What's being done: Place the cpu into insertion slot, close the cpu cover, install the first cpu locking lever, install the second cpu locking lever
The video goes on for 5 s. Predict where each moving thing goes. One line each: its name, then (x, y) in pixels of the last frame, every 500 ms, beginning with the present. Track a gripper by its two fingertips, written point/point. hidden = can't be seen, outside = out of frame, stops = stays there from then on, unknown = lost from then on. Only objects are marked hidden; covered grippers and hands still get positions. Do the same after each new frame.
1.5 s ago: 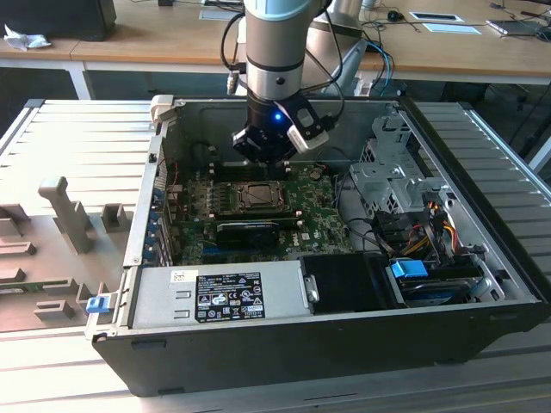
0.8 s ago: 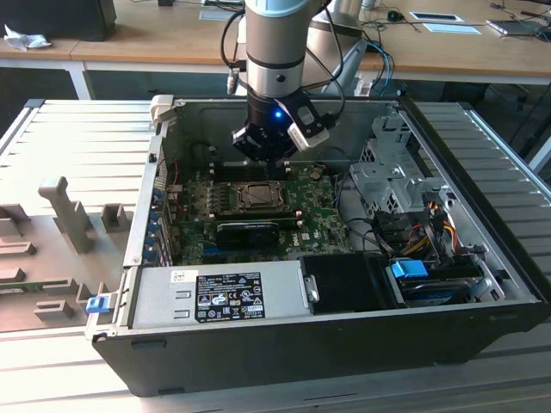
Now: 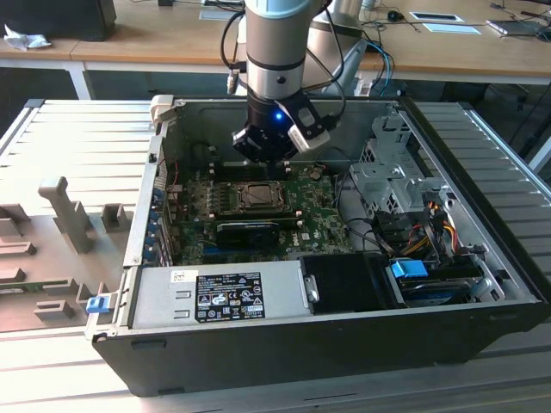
gripper: (270, 176)/(270, 176) (270, 176)/(270, 177) (271, 177)/(270, 177) (271, 177)/(270, 177) (272, 179)/(271, 179) (272, 182)/(272, 182) (272, 188)/(272, 188) (272, 194)/(272, 194) (267, 198)/(267, 198) (258, 199)/(258, 199) (256, 203)/(255, 203)

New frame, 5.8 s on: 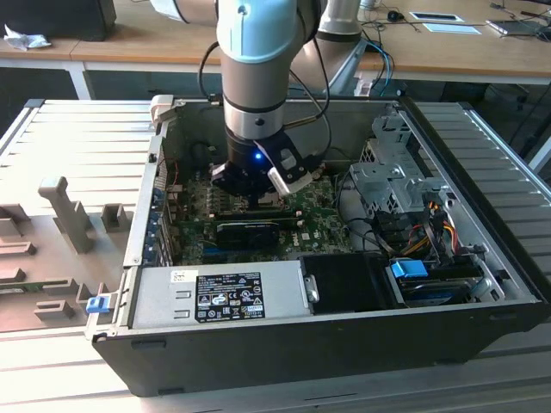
gripper: (254, 207)/(253, 207) (245, 208)/(245, 208) (244, 208)/(244, 208) (242, 209)/(242, 209) (240, 209)/(239, 209) (238, 209)/(237, 209) (238, 210)/(237, 210) (237, 209)/(237, 209) (237, 209)/(237, 209) (237, 205)/(236, 205) (237, 201)/(236, 201)

